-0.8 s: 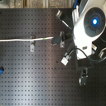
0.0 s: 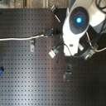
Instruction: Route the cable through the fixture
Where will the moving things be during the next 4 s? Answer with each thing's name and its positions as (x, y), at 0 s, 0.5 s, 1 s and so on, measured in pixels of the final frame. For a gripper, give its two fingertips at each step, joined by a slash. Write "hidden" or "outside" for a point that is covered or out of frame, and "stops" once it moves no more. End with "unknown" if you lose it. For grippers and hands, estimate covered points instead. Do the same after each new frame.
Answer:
white cable: (55, 34) (55, 31) (54, 34) (54, 33) (54, 31) (54, 30) (54, 28) stops
robot's right gripper: (67, 36)/(67, 35) (61, 36)/(61, 34) (61, 39)/(61, 38) (61, 40)/(61, 39) (58, 39)/(59, 38) (57, 37)/(58, 37) (56, 35)/(57, 35) stops

